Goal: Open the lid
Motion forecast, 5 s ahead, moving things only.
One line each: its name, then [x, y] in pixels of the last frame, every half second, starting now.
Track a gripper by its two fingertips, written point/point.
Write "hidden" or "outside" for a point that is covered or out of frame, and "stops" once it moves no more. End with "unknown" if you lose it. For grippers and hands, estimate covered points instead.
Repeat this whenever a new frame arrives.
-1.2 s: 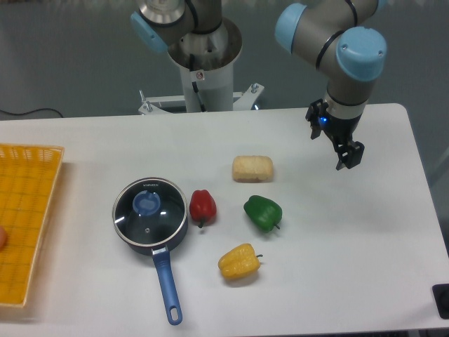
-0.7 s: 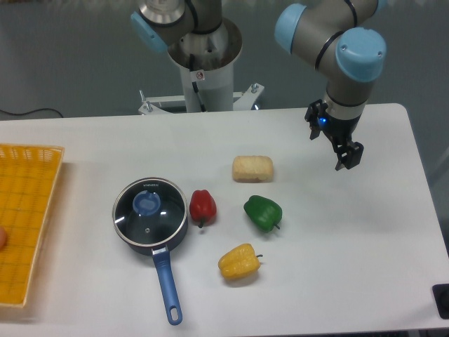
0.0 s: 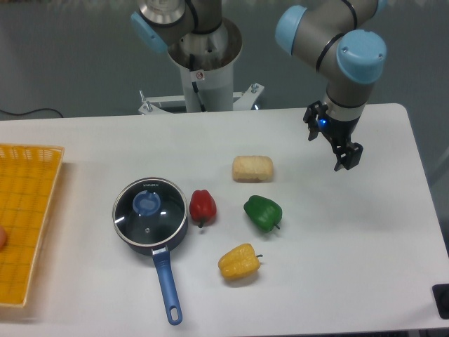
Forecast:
gripper: [337, 167]/[313, 140] [335, 168]/[311, 140] [321, 173]/[296, 146] [279, 188]/[255, 160] [229, 200]/[212, 168] [188, 201]/[166, 173] [180, 191]/[148, 172] [175, 195]/[138, 186] [171, 204]/[133, 199] [168, 208]/[130, 203] [169, 209]/[132, 204]

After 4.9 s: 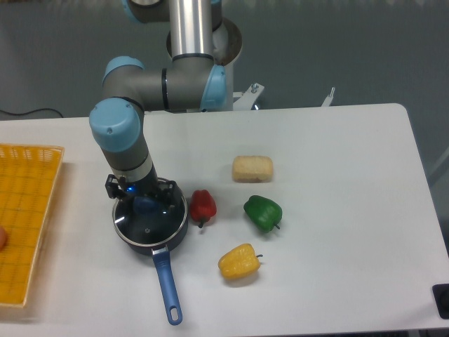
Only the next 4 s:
glass lid with blue knob: [149, 212] [149, 212] [149, 212] [150, 212] [150, 211] [155, 210] [175, 201] [199, 189] [211, 185]
gripper: [168, 209]/[131, 204] [168, 209]/[132, 205] [167, 210]/[135, 206] [164, 210]/[139, 208] [162, 210]/[140, 208] [165, 211]/[143, 209] [187, 199]/[165, 197] [213, 189]/[191, 186] unknown

